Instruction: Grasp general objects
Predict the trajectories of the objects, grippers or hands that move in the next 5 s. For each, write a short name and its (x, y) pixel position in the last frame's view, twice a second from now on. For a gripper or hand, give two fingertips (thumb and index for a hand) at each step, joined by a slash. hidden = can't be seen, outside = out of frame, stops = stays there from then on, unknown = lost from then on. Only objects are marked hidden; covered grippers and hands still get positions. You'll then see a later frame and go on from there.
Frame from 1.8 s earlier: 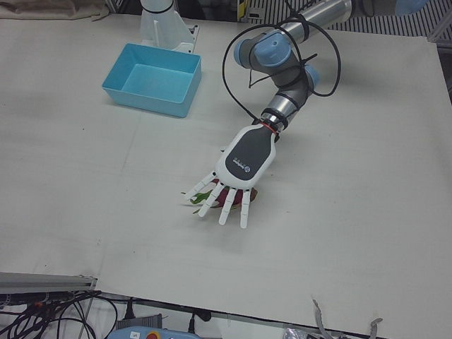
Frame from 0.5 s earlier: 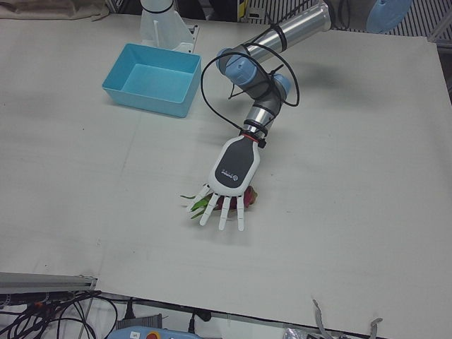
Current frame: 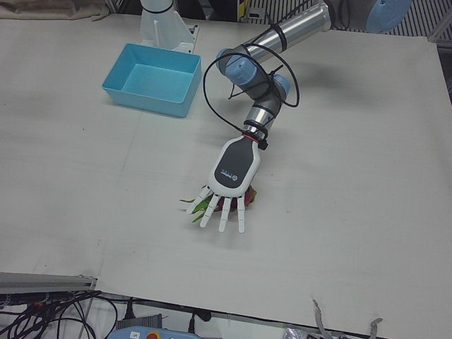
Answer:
pink dragon fruit: (227, 199) (231, 194) (235, 190) (238, 186) (239, 183) (239, 183) (239, 183) (239, 183) (240, 183) (242, 182) (244, 182)
white five-fingered robot hand: (220, 181)/(189, 213) (220, 183)/(196, 209) (221, 186)/(203, 206) (216, 184)/(204, 200) (197, 176)/(189, 188) (193, 169)/(181, 191) (193, 165)/(177, 197) (206, 168)/(187, 200) (217, 171)/(196, 202) (223, 172)/(203, 203) (229, 173)/(211, 204)
metal claw gripper: (314, 299)/(382, 319) (314, 299)/(382, 319) (314, 299)/(382, 319) (314, 299)/(382, 319) (314, 299)/(382, 319) (314, 299)/(382, 319) (307, 289)/(373, 307) (280, 247)/(336, 257) (266, 228)/(317, 234) (270, 242)/(322, 250) (274, 256)/(328, 265)

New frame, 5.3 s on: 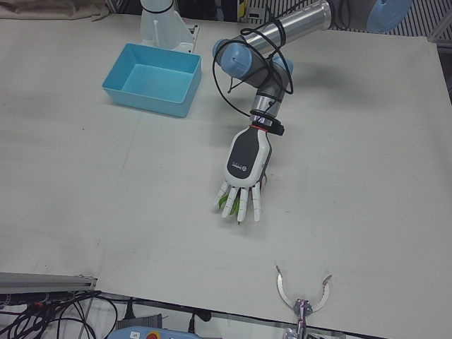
pink dragon fruit: (246, 182) (249, 178) (250, 170) (249, 159) (236, 147) (211, 134) (175, 90) (137, 43) (129, 30) (130, 28) (142, 45)
white five-fingered robot hand: (233, 174)/(215, 205) (234, 176)/(228, 194) (233, 173)/(232, 186) (229, 166)/(229, 181) (214, 153)/(213, 170) (188, 135)/(184, 153) (152, 85)/(144, 99) (115, 29)/(101, 40) (117, 11)/(90, 16) (127, 12)/(91, 13) (138, 64)/(113, 71)

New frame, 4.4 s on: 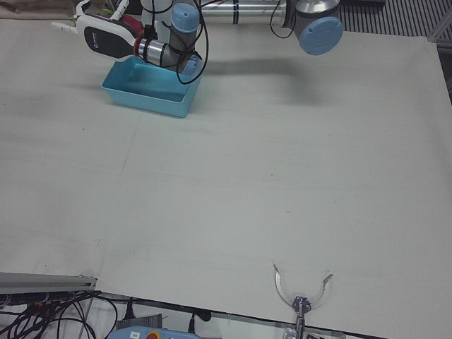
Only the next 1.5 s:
pink dragon fruit: (128, 25) (140, 42) (151, 59) (162, 73)
white five-fingered robot hand: (125, 3)/(88, 3) (136, 55)/(109, 61) (147, 107)/(131, 119) (157, 153)/(150, 170)

